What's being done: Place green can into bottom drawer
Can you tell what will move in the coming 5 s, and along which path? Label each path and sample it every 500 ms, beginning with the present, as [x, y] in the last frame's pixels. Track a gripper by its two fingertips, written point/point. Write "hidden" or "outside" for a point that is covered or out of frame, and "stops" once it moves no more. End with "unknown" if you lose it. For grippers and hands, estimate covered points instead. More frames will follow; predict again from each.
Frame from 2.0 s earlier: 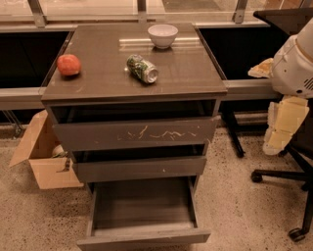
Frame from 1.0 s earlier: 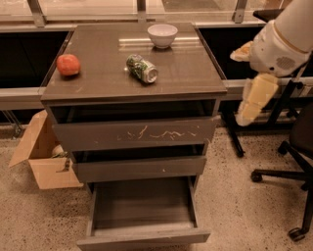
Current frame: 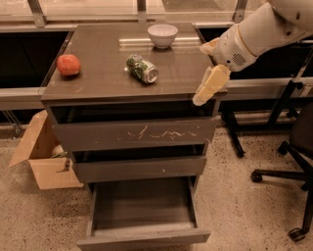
robot gripper: [197, 102]/[202, 48] [192, 100]/[199, 47] [182, 91]/[194, 43] [170, 82]/[186, 40] [156, 77]/[177, 39] [145, 77]/[169, 40] [140, 78]/[163, 43] [140, 79]/[162, 45] [135, 78]/[156, 45] [134, 78]/[154, 45] [127, 76]/[148, 45]

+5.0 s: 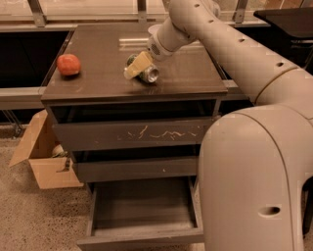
green soda can: [142, 69] [142, 69] [142, 69] [140, 63] [133, 57] [126, 56] [123, 63] [125, 82] [131, 112] [134, 119] [143, 138]
robot gripper: [127, 76]/[148, 45] [127, 75]/[145, 49] [133, 73]/[142, 60] [131, 68]/[140, 54] [125, 63]/[134, 49] [119, 63]/[128, 47] [117, 70]/[125, 53] [119, 90]/[126, 71] [126, 122]/[131, 102] [129, 129]/[133, 109] [141, 149]/[140, 126]

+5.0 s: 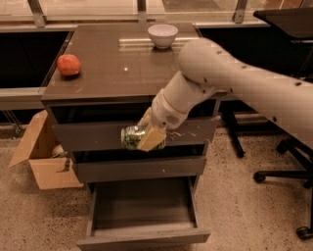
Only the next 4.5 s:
green soda can: [143, 138] [156, 155] [163, 164] [170, 170] [177, 180] [176, 186] [176, 187] [172, 194] [171, 198] [171, 201]
black office chair: [300, 162] [302, 158] [302, 157] [302, 161] [303, 172] [299, 211] hidden hidden hidden [302, 176]
robot gripper: [141, 149]/[140, 126] [154, 167]/[152, 145] [161, 175]/[158, 154] [169, 181]/[165, 160] [176, 189]/[171, 170] [175, 194]/[171, 177] [175, 196]/[171, 178] [171, 201]/[167, 185] [169, 205]/[166, 189] [170, 209]/[166, 193]

